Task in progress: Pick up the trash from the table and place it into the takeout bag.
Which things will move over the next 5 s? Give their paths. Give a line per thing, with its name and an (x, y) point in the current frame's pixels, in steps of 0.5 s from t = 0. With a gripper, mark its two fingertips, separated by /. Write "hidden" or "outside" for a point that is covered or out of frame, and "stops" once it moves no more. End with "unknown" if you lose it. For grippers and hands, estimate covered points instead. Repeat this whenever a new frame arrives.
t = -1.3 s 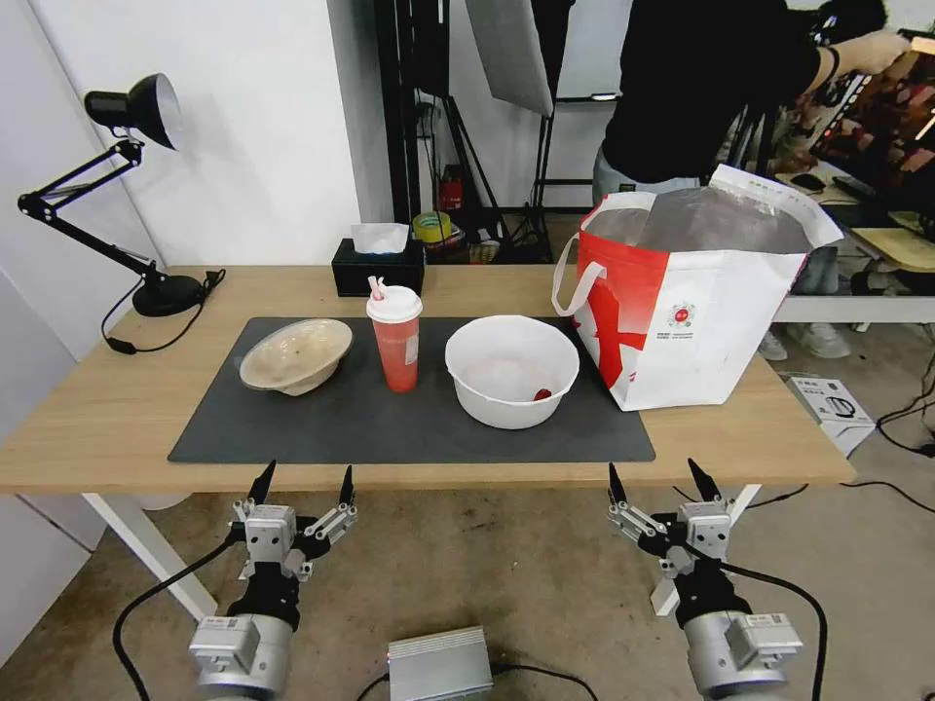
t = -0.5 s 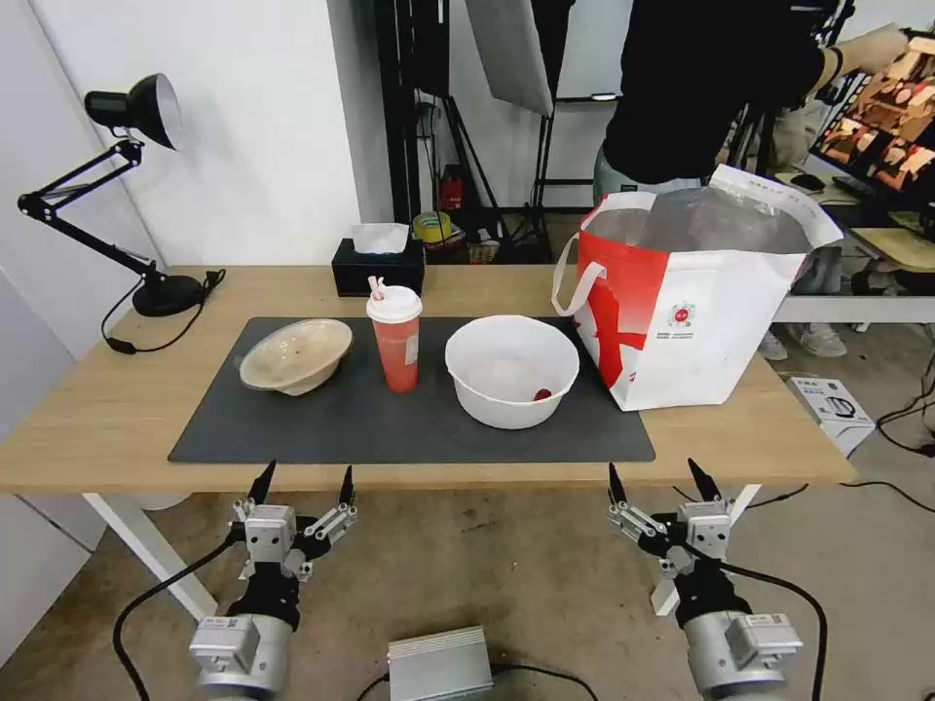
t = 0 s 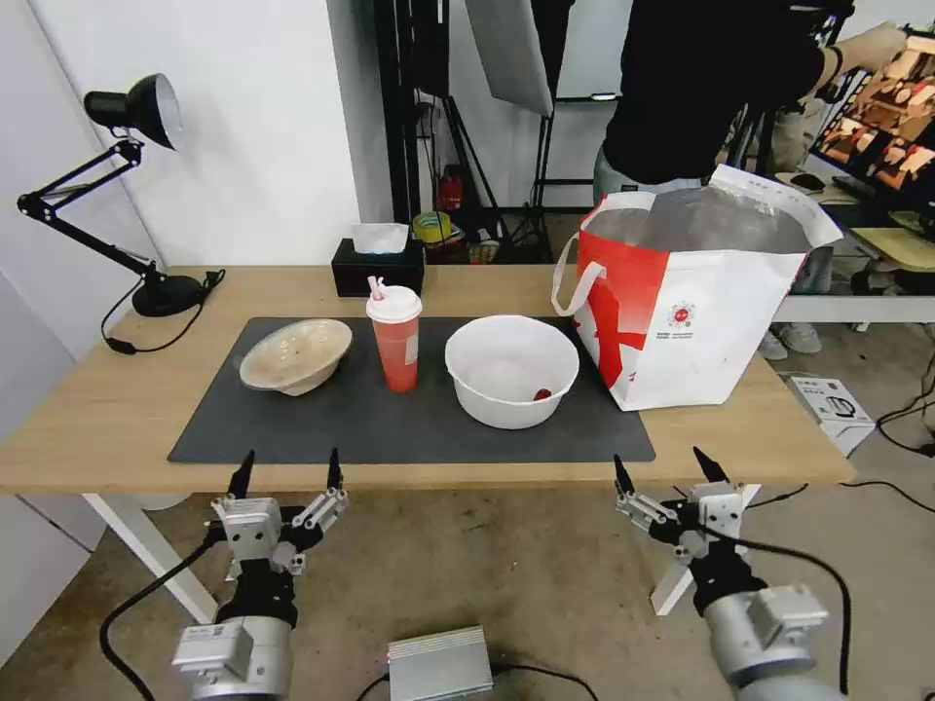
robot's left gripper: (252, 459)/(338, 454) (221, 454)/(315, 438) (226, 458)/(318, 443) (225, 466)/(316, 449) (226, 471)/(316, 452) (227, 474)/(316, 455) (227, 477)/(315, 458) (229, 478)/(316, 459) stops
robot's right gripper: (697, 453)/(617, 460) (692, 445)/(615, 465) (660, 392)/(588, 429) (634, 360)/(570, 409) (614, 323)/(559, 384) (564, 328)/(526, 398) (526, 340)/(500, 407) (501, 343)/(481, 404) (501, 350)/(483, 407) (510, 355)/(496, 411) (509, 361)/(498, 414)

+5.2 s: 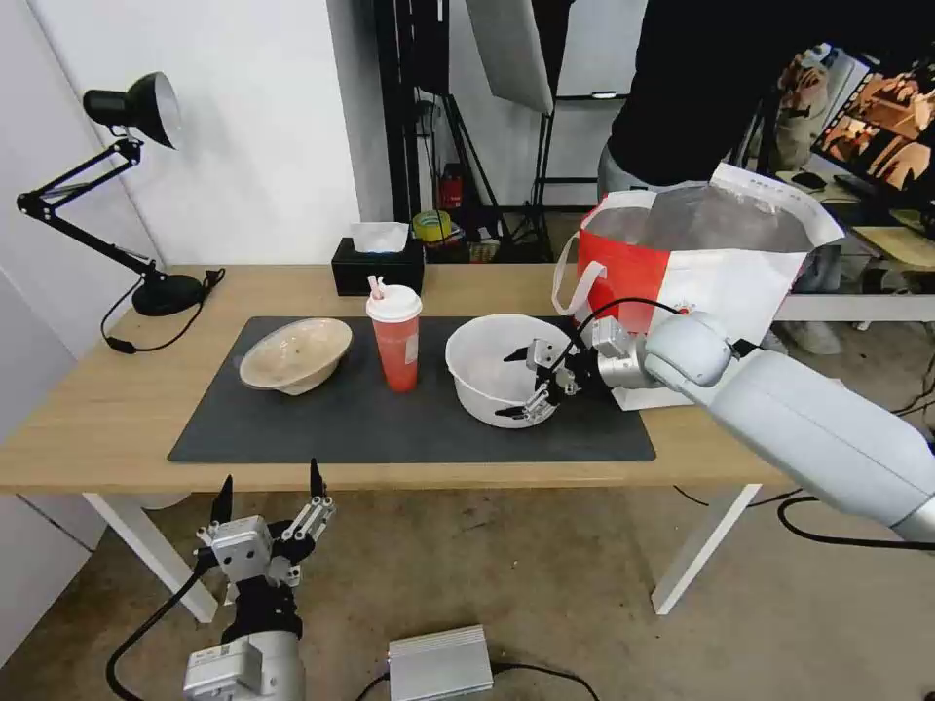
white plastic bowl: (511, 371) (504, 364) (497, 358) (491, 364) (491, 362) (503, 358) (514, 354) (521, 354) (520, 358) stops
robot's right gripper: (507, 360)/(498, 413) (502, 364)/(495, 416) (500, 373)/(495, 427) (503, 368)/(497, 423) (497, 370)/(492, 407) (495, 390)/(494, 397) (498, 395)/(498, 395) (497, 384)/(497, 384) (501, 398)/(501, 399) (509, 411)/(509, 411) (509, 425)/(509, 426)

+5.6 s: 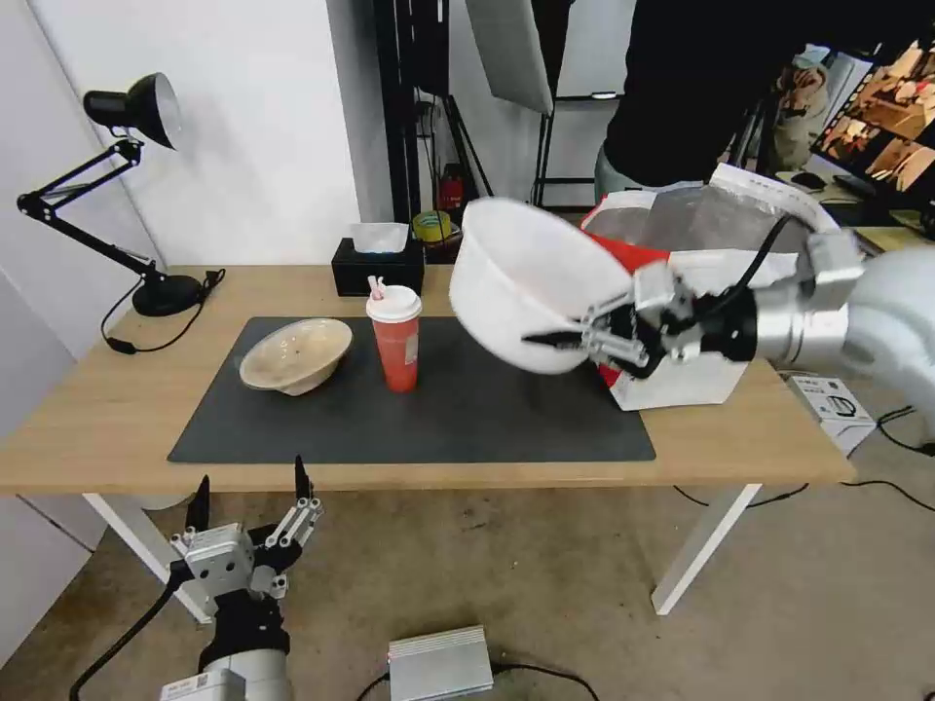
white plastic bowl: (538, 286) (557, 200) (581, 131) (596, 128) (610, 166) (627, 181) (631, 184) hidden hidden hidden hidden
robot's right gripper: (524, 348)/(524, 349) (547, 238)/(547, 238) (567, 160)/(567, 160) (580, 138)/(579, 138) (594, 162)/(594, 162) (607, 175)/(607, 175) (614, 177)/(614, 177) (626, 184)/(603, 195) (652, 182)/(610, 205) (662, 162)/(615, 188) (702, 128)/(632, 156)

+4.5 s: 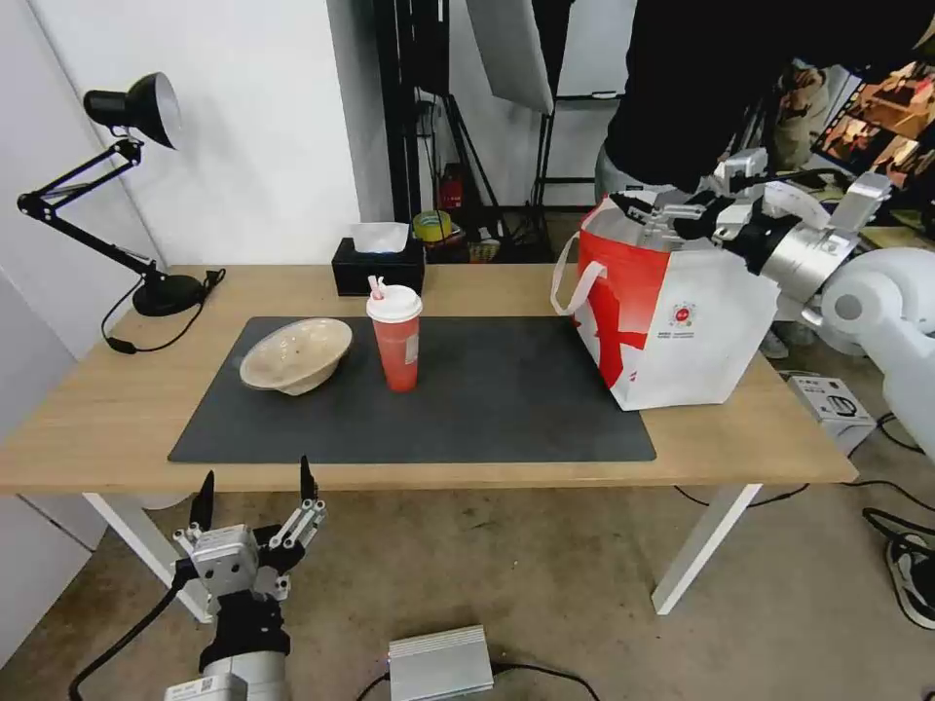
robot's right gripper: (662, 162)/(615, 188) (702, 128)/(632, 156) (677, 216)/(599, 239) (685, 324)/(598, 339) (697, 427)/(609, 437) (690, 464)/(605, 477) (689, 475)/(605, 487) (693, 483)/(608, 492) (695, 487)/(609, 494) (670, 446)/(584, 457) (617, 408)/(537, 442)

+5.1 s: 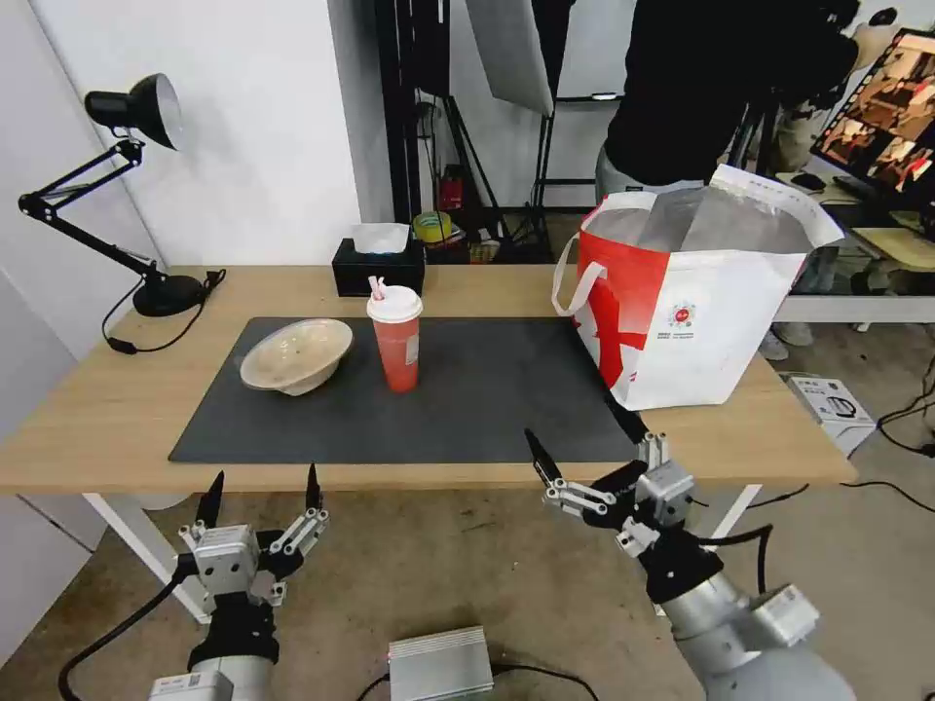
robot's left gripper: (219, 480)/(314, 470) (219, 483)/(314, 472) (225, 488)/(319, 478) (227, 486)/(321, 477) (232, 487)/(324, 479) (240, 488)/(329, 480) stops
robot's right gripper: (609, 400)/(532, 434) (570, 384)/(504, 427) (549, 365)/(489, 408) (525, 344)/(469, 386) (519, 350)/(468, 383) (500, 337)/(452, 369) (494, 318)/(447, 347) (480, 325)/(435, 356) (468, 320)/(423, 351) (449, 312)/(404, 342) (436, 311)/(391, 340)

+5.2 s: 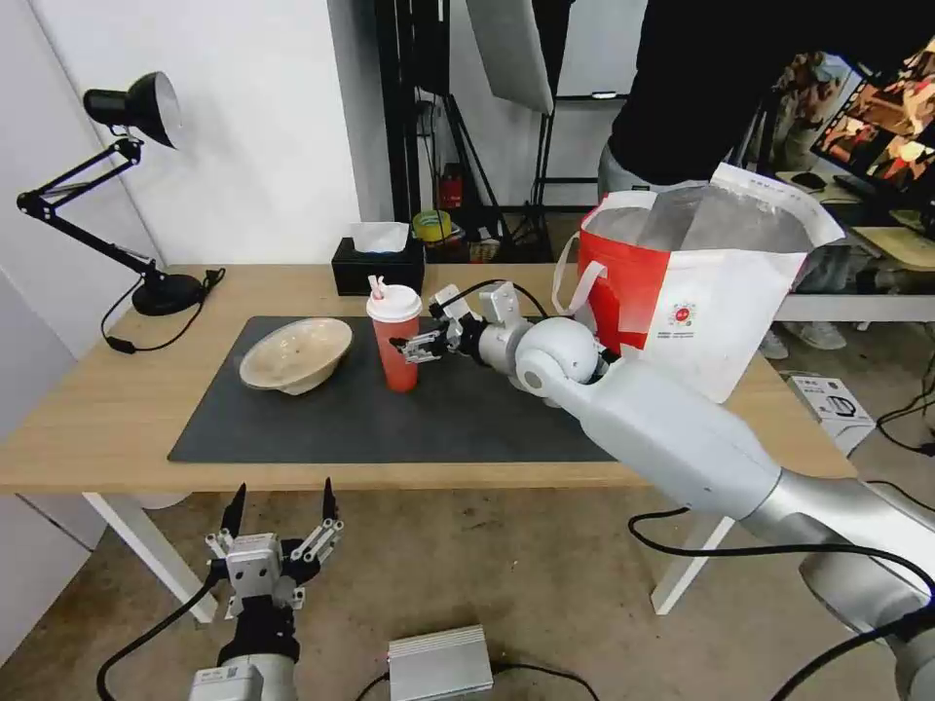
red cup with white lid and straw: (396, 336) (396, 334) (396, 332) (397, 330) (397, 330) (419, 289) (456, 235) (516, 162) (596, 131) (681, 111) (707, 160)
robot's right gripper: (436, 312)/(392, 341) (431, 316)/(387, 344) (428, 315)/(384, 341) (419, 319)/(376, 344) (411, 324)/(380, 342) (408, 314)/(399, 319) (446, 241)/(444, 242) (503, 166)/(501, 167) (590, 137)/(587, 138) (669, 121)/(666, 122) (708, 156)/(705, 156)

